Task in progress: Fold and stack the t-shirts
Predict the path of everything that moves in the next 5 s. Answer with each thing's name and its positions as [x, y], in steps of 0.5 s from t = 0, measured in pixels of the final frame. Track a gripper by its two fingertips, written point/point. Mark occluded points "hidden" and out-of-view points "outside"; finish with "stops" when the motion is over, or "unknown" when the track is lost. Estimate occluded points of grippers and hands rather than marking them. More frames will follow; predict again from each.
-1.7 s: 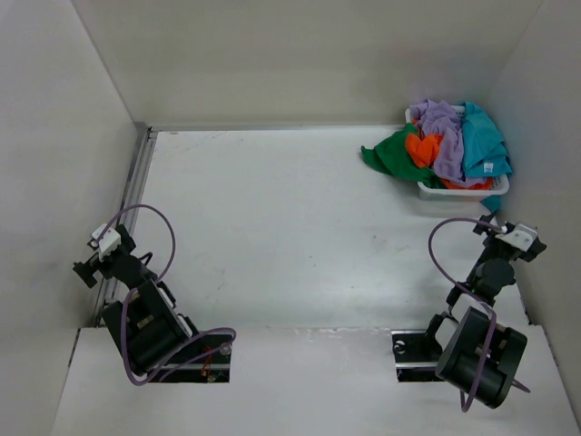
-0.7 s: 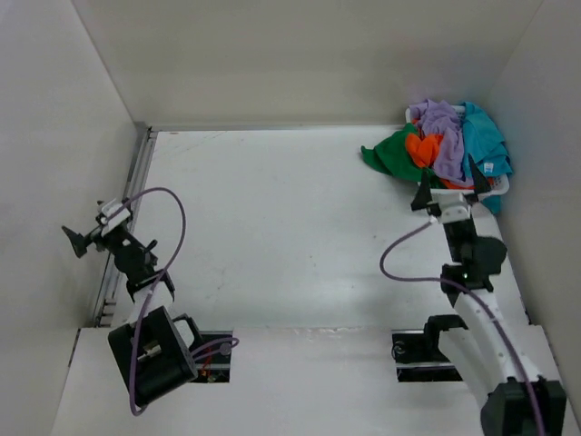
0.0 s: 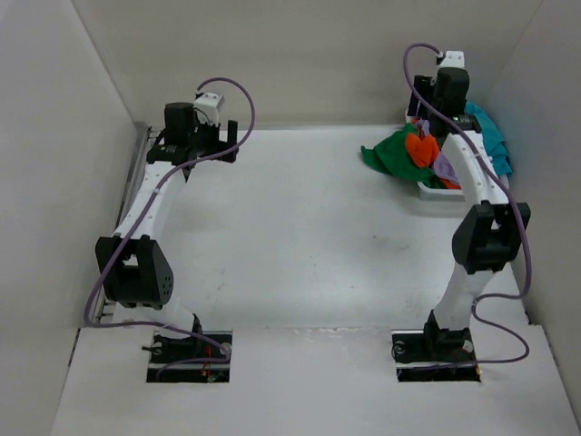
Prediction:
orange t-shirt: [436, 156] [440, 150] [445, 144] [424, 143] [383, 144] [348, 184] [326, 233] [326, 233] [313, 236] [300, 224] [290, 205]
lavender t-shirt: [445, 139] [450, 139] [455, 139] [458, 141] [462, 145] stops
robot's left gripper: [206, 141]/[238, 149] [222, 163]/[251, 169] [221, 162]/[250, 168] [215, 153]/[246, 160] [178, 144]/[212, 148] [183, 162]/[217, 168] [256, 215]/[278, 235] [278, 238]/[281, 241] [215, 200]/[217, 202] [192, 139]/[202, 144] [210, 187]/[231, 207]
robot's right gripper: [416, 103]/[440, 105] [415, 143]/[428, 147] [436, 145]/[436, 145] [507, 51]/[507, 51] outside [380, 100]/[387, 101] [365, 197]/[384, 201] [351, 252]/[359, 255] [379, 250]/[379, 250] [369, 223]/[369, 223] [365, 221]/[382, 227]

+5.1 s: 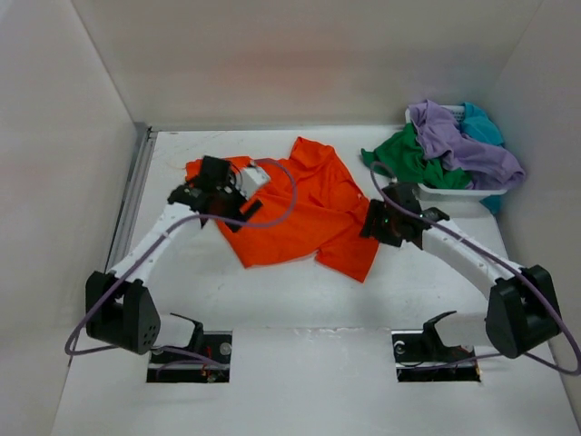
orange t-shirt: [290, 204] [290, 204] [290, 197] [290, 190] [289, 185] [287, 184] [287, 184] [281, 196] [276, 206] [276, 206] [284, 195]
robot's left gripper: [224, 199]/[243, 221] [244, 244]/[254, 262] [222, 197]/[224, 200] [207, 164]/[222, 173] [252, 171]/[264, 184] [245, 184]/[256, 193] [252, 179]/[255, 181] [214, 167]/[216, 169] [166, 242]/[179, 256] [208, 259]/[212, 282] [203, 252]/[205, 257]
robot's right gripper: [361, 235]/[378, 240] [351, 264]/[352, 265] [351, 199]/[351, 199] [336, 165]/[336, 165] [334, 162]/[334, 162] [336, 173]/[336, 173] [338, 176]/[338, 176] [366, 171]/[366, 171] [356, 239]/[356, 239] [355, 239]/[355, 239] [359, 246]/[359, 246]

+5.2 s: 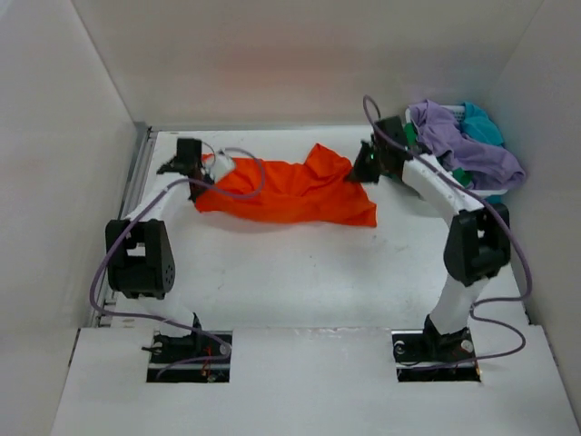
orange t-shirt: [288, 190] [284, 115] [282, 196] [281, 211] [280, 218] [277, 214] [277, 212] [278, 212] [278, 204] [277, 197] [277, 195]
robot's left gripper: [190, 189]/[191, 191] [151, 97]/[155, 100] [188, 220]/[190, 224] [182, 249]/[191, 267] [189, 257]/[194, 271] [186, 265]/[187, 267] [178, 230]/[181, 233] [200, 242]/[203, 257] [197, 247]/[198, 251] [189, 229]/[191, 232] [185, 222]/[189, 225]
robot's right gripper: [346, 176]/[346, 176] [378, 103]/[378, 103] [356, 240]/[356, 240] [352, 256]/[361, 260] [357, 286]/[370, 291] [361, 287]/[361, 287] [355, 234]/[355, 234] [356, 246]/[356, 246] [354, 246]/[354, 246] [353, 205]/[353, 205] [347, 191]/[347, 191]

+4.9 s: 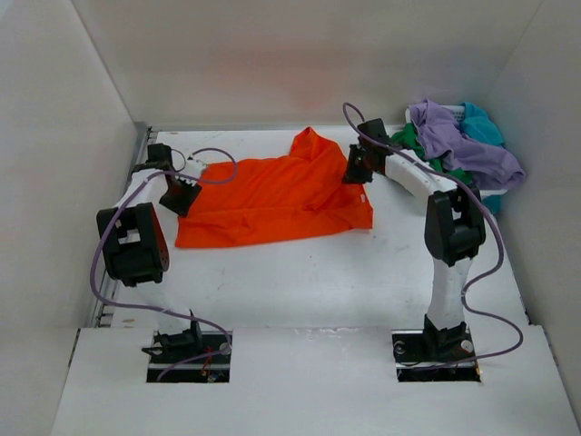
orange t-shirt: [277, 195] [277, 195] [271, 193] [266, 191] [266, 191] [264, 192] [267, 222] [265, 234] stops
robot's left gripper: [175, 207]/[187, 214] [186, 207]/[196, 222] [172, 186]/[187, 200] [157, 203]/[177, 215] [155, 216]/[177, 222] [174, 229]/[181, 231] [170, 244]/[172, 245] [150, 264]/[168, 273] [195, 171]/[210, 194] [314, 243]/[313, 264] [310, 253]/[310, 259]
robot's right gripper: [344, 180]/[347, 181] [355, 189]/[366, 192] [359, 215]/[375, 220] [353, 215]/[368, 221] [338, 226]/[354, 231] [344, 233]/[344, 233] [349, 254]/[349, 254] [353, 285]/[361, 289] [362, 277]/[370, 281] [356, 282]/[364, 287] [350, 284]/[357, 289]

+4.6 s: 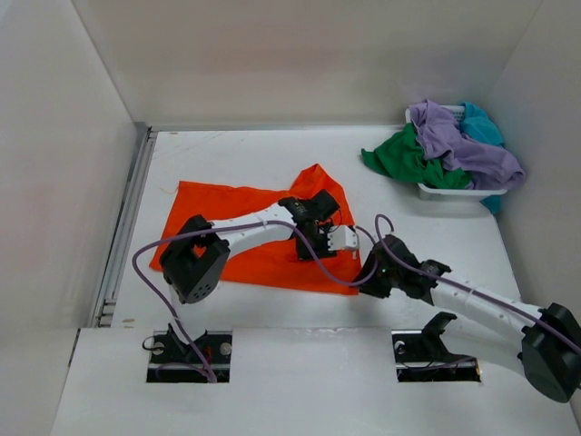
orange t-shirt: [265, 235] [264, 234] [263, 232] [251, 222] [242, 215] stops
robot's left gripper: [311, 250]/[311, 260] [299, 245]/[300, 248] [284, 225]/[292, 243] [180, 168]/[201, 179] [217, 186]/[235, 200] [186, 190]/[207, 198] [209, 206]/[213, 208] [261, 198]/[265, 202] [294, 251]/[296, 271] [159, 218]/[179, 226] [151, 229]/[171, 231]
robot's right gripper: [351, 285]/[358, 289] [349, 287]/[352, 289] [351, 288]/[351, 288] [350, 216]/[357, 218] [335, 206]/[348, 208] [305, 190]/[321, 190] [310, 204]/[326, 204] [332, 222]/[348, 224] [380, 232]/[394, 239] [281, 205]/[297, 201] [261, 217]/[277, 210]

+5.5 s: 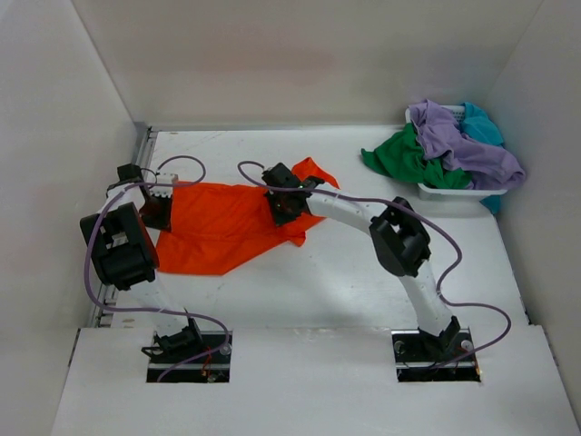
orange t-shirt: [241, 219] [259, 222] [265, 226] [267, 227] [268, 228] [268, 228] [265, 217] [274, 142] [289, 193] [281, 222] [282, 217]
robot's left gripper: [168, 229]/[171, 230] [167, 224]/[179, 226] [192, 227]/[206, 232] [191, 234]/[203, 239] [201, 239]/[203, 240] [200, 239]/[202, 240] [202, 226]/[204, 227] [151, 91]/[154, 92] [168, 161]/[170, 162] [184, 241]/[186, 242] [187, 224]/[189, 225]
robot's right gripper: [277, 223]/[277, 223] [317, 242]/[317, 242] [323, 258]/[326, 258] [323, 259]/[327, 259] [329, 262]/[336, 262] [339, 270]/[340, 270] [346, 255]/[346, 255] [372, 89]/[372, 89] [377, 190]/[377, 190] [360, 266]/[360, 266] [356, 240]/[356, 240]

